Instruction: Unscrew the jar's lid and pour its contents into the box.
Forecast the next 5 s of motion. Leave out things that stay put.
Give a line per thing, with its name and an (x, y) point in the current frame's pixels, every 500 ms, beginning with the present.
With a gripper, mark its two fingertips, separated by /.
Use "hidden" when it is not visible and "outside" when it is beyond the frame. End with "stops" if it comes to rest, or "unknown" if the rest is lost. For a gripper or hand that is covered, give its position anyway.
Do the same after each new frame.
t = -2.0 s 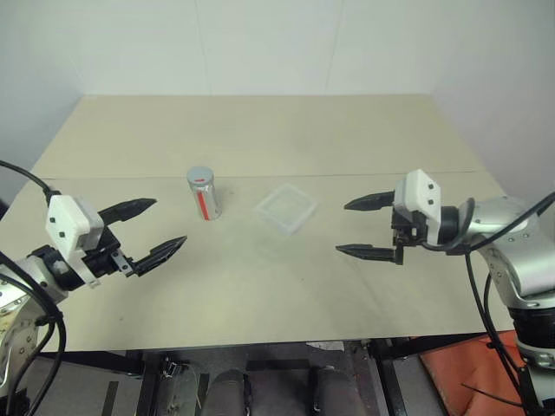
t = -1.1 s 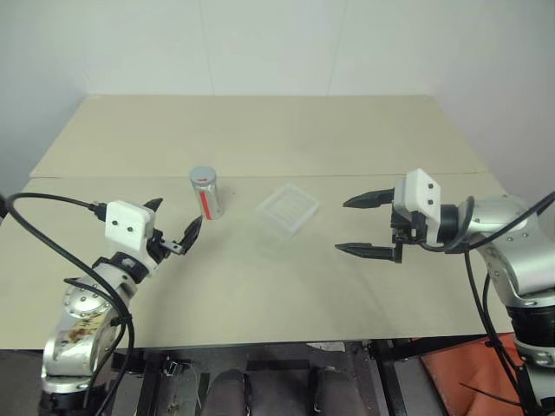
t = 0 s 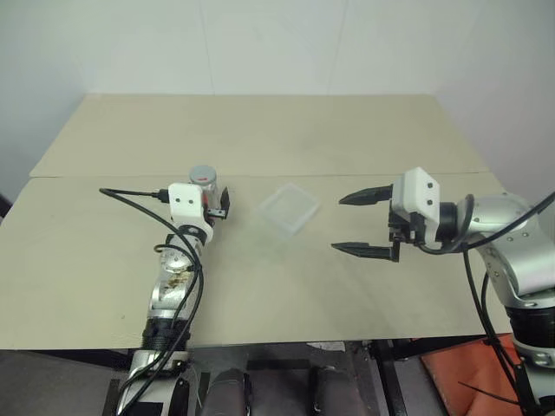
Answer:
silver jar with red stripe: (206, 196) (206, 196) (213, 194) (218, 180) (240, 214) (255, 207) (255, 207) (252, 237) (250, 240) (238, 223) (242, 216)
gray lid with red arrow: (201, 175) (201, 175) (210, 174) (212, 158) (238, 188) (252, 180) (251, 180) (248, 215) (246, 217) (232, 198) (237, 191)
left gripper: (188, 185)/(226, 186) (193, 178)/(230, 179) (202, 180)/(225, 182) (212, 165)/(235, 172) (249, 195)/(259, 215) (263, 188)/(272, 210) (263, 188)/(272, 209) (270, 220)/(271, 249) (268, 222)/(269, 250) (249, 205)/(256, 227) (251, 197)/(259, 221)
right gripper: (338, 203)/(331, 245) (337, 202)/(330, 245) (336, 202)/(330, 245) (322, 196)/(312, 240) (282, 146)/(262, 187) (249, 155)/(226, 190) (241, 166)/(227, 190) (225, 203)/(230, 242) (214, 200)/(223, 249) (233, 176)/(213, 222) (221, 162)/(198, 202)

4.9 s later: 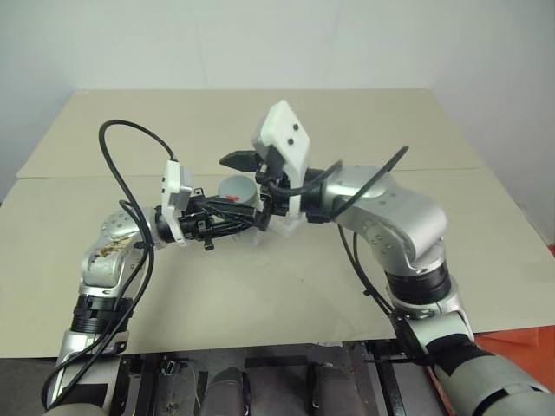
silver jar with red stripe: (242, 216) (242, 216) (226, 223) (227, 225) (232, 224) (235, 224) (235, 223) (233, 222) stops
gray lid with red arrow: (238, 192) (237, 191) (219, 198) (219, 199) (225, 198) (229, 198) (230, 197) (227, 196) stops
left gripper: (251, 198)/(259, 221) (251, 197)/(259, 220) (242, 205)/(245, 228) (246, 207)/(247, 232) (251, 206)/(251, 231) (253, 206)/(254, 230) (252, 205)/(253, 229) stops
right gripper: (219, 161)/(196, 203) (229, 166)/(206, 201) (231, 174)/(212, 218) (255, 180)/(243, 224) (255, 178)/(242, 224) (240, 173)/(224, 217) (233, 171)/(214, 213) (232, 167)/(213, 211) (232, 163)/(213, 209) (223, 167)/(203, 211) (224, 167)/(204, 210)

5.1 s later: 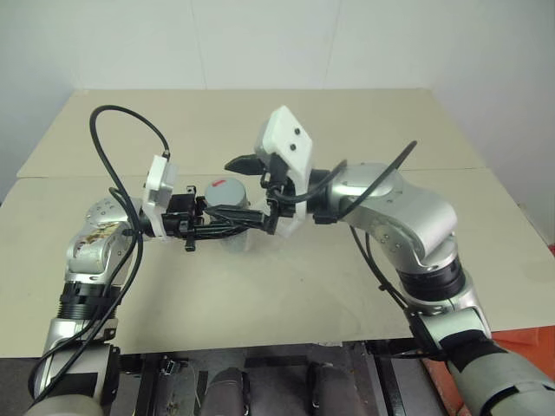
silver jar with red stripe: (231, 221) (231, 221) (231, 220) (232, 219) (232, 219) (232, 219) (232, 219) (231, 218) (226, 213) (223, 198) (231, 173)
gray lid with red arrow: (225, 194) (224, 196) (224, 195) (227, 195) (227, 195) (227, 194) (227, 193) (245, 183) (293, 160) (339, 170) (341, 199)
left gripper: (249, 204)/(249, 228) (249, 204)/(249, 228) (248, 203)/(249, 227) (251, 202)/(251, 226) (251, 202)/(251, 226) (251, 202)/(251, 226) (251, 202)/(251, 226) (248, 200)/(250, 224) (240, 196)/(245, 219) (233, 182)/(243, 201) (234, 158)/(250, 177)
right gripper: (224, 167)/(204, 210) (270, 168)/(250, 206) (258, 175)/(241, 218) (231, 174)/(211, 217) (226, 175)/(205, 215) (225, 173)/(204, 214) (222, 174)/(204, 211) (237, 167)/(223, 196) (284, 148)/(271, 168) (333, 157)/(319, 172) (343, 166)/(324, 187)

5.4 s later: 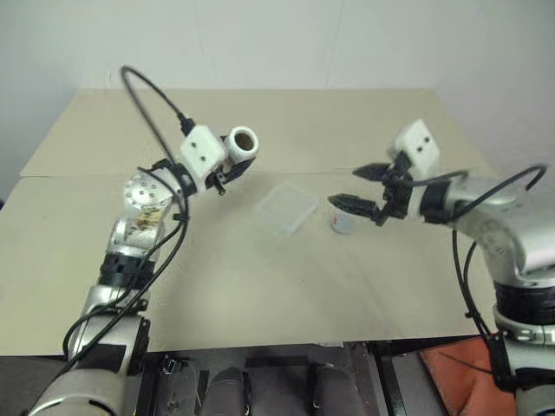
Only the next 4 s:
silver jar with red stripe: (237, 153) (283, 158) (270, 163) (232, 150) (204, 172) (202, 187) (200, 191) stops
left gripper: (236, 139)/(256, 158) (294, 151)/(303, 162) (278, 157)/(288, 166) (230, 138)/(248, 150) (195, 158)/(218, 164) (191, 173)/(215, 177) (188, 180)/(224, 188) (182, 201)/(216, 218) (155, 184)/(178, 227)
right gripper: (352, 172)/(328, 198) (341, 179)/(322, 208) (339, 180)/(320, 210) (340, 179)/(321, 209) (340, 178)/(322, 208) (340, 176)/(321, 207) (339, 176)/(321, 207) (340, 179)/(323, 211) (347, 182)/(330, 215)

